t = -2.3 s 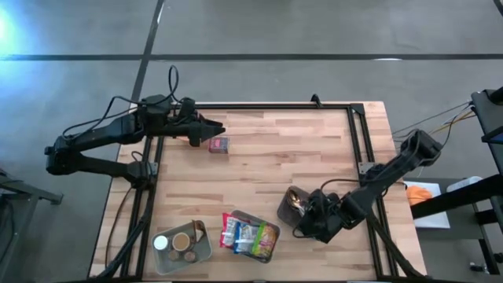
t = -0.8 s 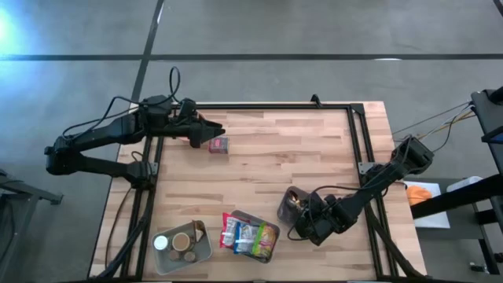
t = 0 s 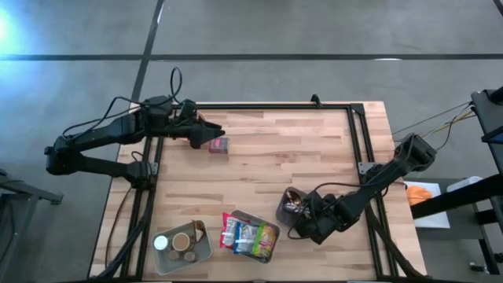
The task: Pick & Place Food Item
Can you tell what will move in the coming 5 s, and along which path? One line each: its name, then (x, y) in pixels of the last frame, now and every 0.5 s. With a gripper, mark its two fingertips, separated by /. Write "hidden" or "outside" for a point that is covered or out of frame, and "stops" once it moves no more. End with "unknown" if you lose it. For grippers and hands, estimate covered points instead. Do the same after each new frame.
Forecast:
robot's left gripper: (222, 128)/(225, 133) (222, 133)/(227, 139) (232, 134)/(235, 147) (226, 136)/(228, 155) (223, 134)/(223, 152) (223, 137)/(221, 153) (223, 141)/(221, 157) (218, 141)/(215, 157) (209, 141)/(207, 157) (207, 144)/(206, 160) (211, 143)/(211, 158)
robot's right gripper: (299, 218)/(309, 210) (299, 218)/(307, 207) (300, 199)/(307, 186) stops

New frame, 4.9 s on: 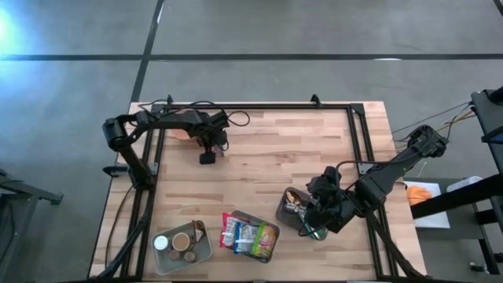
pink carton: (215, 148) (217, 151) (232, 154) (249, 154) (253, 154) (253, 162) (253, 164) (249, 172) (249, 175) stops
robot's left gripper: (211, 142)/(211, 158) (210, 149)/(211, 160) (225, 159)/(232, 162) (246, 157)/(252, 159) (247, 159)/(254, 160) (246, 169)/(252, 170) (247, 168)/(253, 170) (241, 175)/(246, 178) (244, 179)/(246, 183) stops
robot's right gripper: (299, 200)/(306, 186) (299, 200)/(306, 186) (298, 193)/(300, 176) (288, 172)/(290, 153) (274, 173)/(272, 149) (266, 170)/(260, 148) (265, 175)/(256, 153) (264, 178)/(254, 158) (261, 188)/(250, 165) (256, 189)/(248, 165) (256, 186)/(249, 168)

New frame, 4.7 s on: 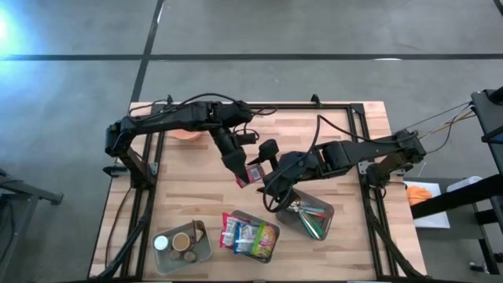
pink carton: (250, 175) (249, 178) (249, 176) (251, 180) (255, 168) (259, 157) (260, 150) (258, 146) (257, 149) (258, 152) (246, 162)
robot's left gripper: (244, 179)/(246, 182) (244, 179)/(246, 183) (244, 178)/(246, 182) (235, 151)/(236, 154) (219, 122)/(223, 134) (236, 127)/(237, 146) (244, 132)/(242, 155) (250, 131)/(248, 154) (256, 136)/(253, 159) (256, 143)/(253, 157) (252, 148)/(248, 161)
robot's right gripper: (258, 189)/(249, 165) (255, 183)/(250, 171) (254, 181)/(251, 168) (256, 186)/(254, 172) (258, 174)/(259, 160) (261, 165)/(263, 151) (262, 158)/(265, 144) (261, 154)/(263, 140) (260, 157)/(262, 143) (260, 160)/(261, 145) (259, 170)/(259, 151)

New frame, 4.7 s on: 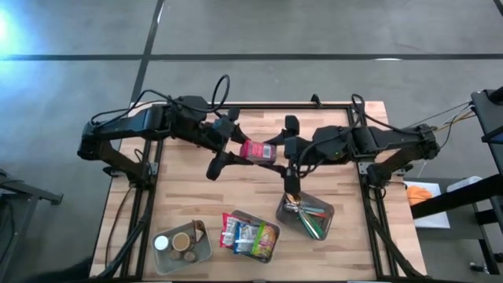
pink carton: (258, 153) (239, 169) (220, 185) (203, 206) (198, 240) (200, 250) stops
robot's left gripper: (256, 145)/(253, 159) (244, 148)/(241, 161) (217, 161)/(215, 171) (201, 198)/(199, 210) (193, 238)/(200, 247) (194, 253)/(203, 262) (195, 255)/(205, 263) (194, 251)/(204, 259) (195, 248)/(205, 255) (196, 246)/(206, 253) (198, 246)/(208, 252)
robot's right gripper: (259, 166)/(260, 148) (259, 170)/(258, 151) (263, 171)/(262, 153) (265, 170)/(266, 152) (264, 170)/(266, 153) (266, 173)/(268, 156) (271, 175)/(272, 158) (274, 181)/(275, 164) stops

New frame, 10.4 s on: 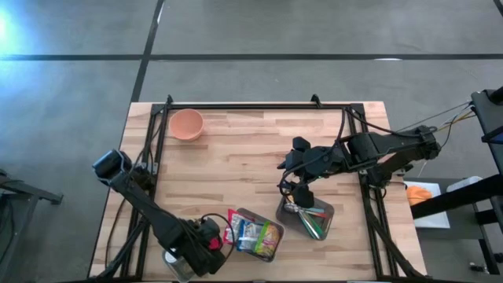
robot's left gripper: (206, 242)/(218, 255) (203, 237)/(216, 250) (221, 227)/(227, 237) (229, 186)/(230, 190) (236, 170)/(236, 171) (212, 146)/(212, 146) (210, 152)/(210, 152) (203, 150)/(203, 150) (203, 160)/(203, 160) (205, 166)/(205, 167) (205, 168)/(205, 169)
robot's right gripper: (278, 186)/(278, 170) (277, 186)/(278, 170) (279, 184)/(280, 169) (284, 173)/(285, 169) (291, 162)/(291, 161) (313, 163)/(313, 162) (323, 165)/(323, 164) (325, 170)/(325, 170) (324, 178)/(324, 178) (326, 183)/(325, 183) (322, 186)/(322, 186)

